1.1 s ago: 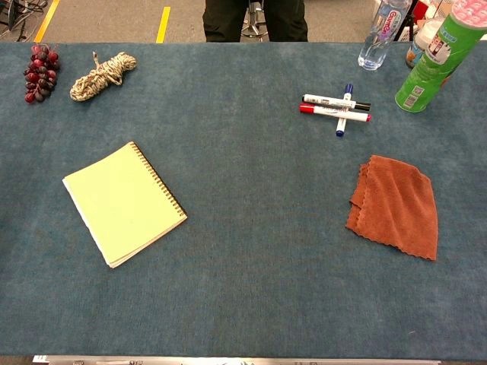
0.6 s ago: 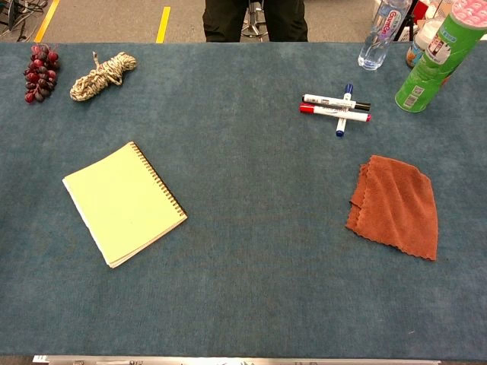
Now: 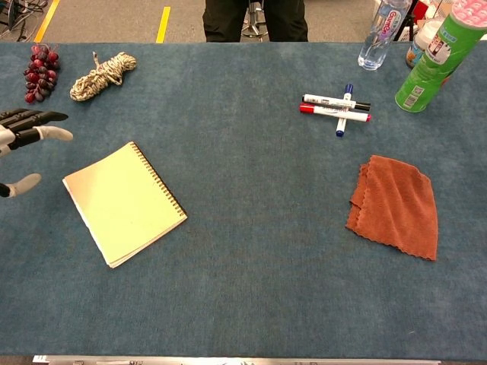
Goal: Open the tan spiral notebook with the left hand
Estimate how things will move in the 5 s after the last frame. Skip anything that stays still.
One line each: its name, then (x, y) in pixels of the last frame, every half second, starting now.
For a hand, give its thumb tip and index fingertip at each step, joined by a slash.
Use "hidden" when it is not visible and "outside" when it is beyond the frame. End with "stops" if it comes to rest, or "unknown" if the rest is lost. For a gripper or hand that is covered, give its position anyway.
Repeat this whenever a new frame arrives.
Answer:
tan spiral notebook: (124, 203) (124, 203) (124, 203) (125, 203) (131, 200) (142, 197) (139, 196) (123, 199) (99, 199) (98, 214) (108, 226)
white and black robot hand: (39, 177)/(72, 137) (72, 211)/(110, 171) (75, 218)/(111, 181) (81, 221)/(116, 186) (93, 219)/(122, 191) (108, 211)/(127, 198) (108, 198)/(121, 196) (82, 183)/(95, 182) (74, 168)/(82, 170) (127, 178)/(134, 182) (166, 192)/(186, 180)

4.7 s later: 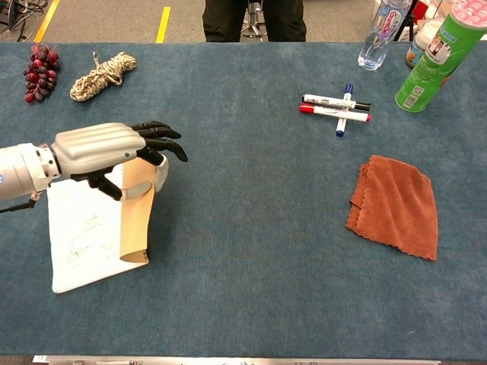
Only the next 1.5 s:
tan spiral notebook: (100, 221) (114, 228) (120, 231) (120, 231)
white and black robot hand: (150, 185)/(157, 190) (176, 197)/(205, 174) (167, 182)/(202, 141) (74, 150)/(93, 98)

